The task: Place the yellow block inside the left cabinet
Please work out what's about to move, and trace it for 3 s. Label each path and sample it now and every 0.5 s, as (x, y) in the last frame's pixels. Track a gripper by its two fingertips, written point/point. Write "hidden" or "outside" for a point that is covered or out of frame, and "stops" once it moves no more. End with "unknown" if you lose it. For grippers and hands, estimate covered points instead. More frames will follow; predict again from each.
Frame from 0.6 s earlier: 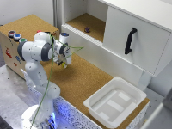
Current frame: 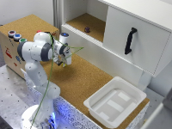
yellow block: (64, 65) (63, 53) (62, 41) (68, 30) (74, 25) (77, 25) (79, 25)
gripper: (66, 63)/(63, 60) (66, 55)/(63, 53) (64, 41)/(62, 40) (70, 28)/(67, 27) (76, 24)/(73, 23) (79, 24)/(76, 23) (78, 24)/(72, 22)

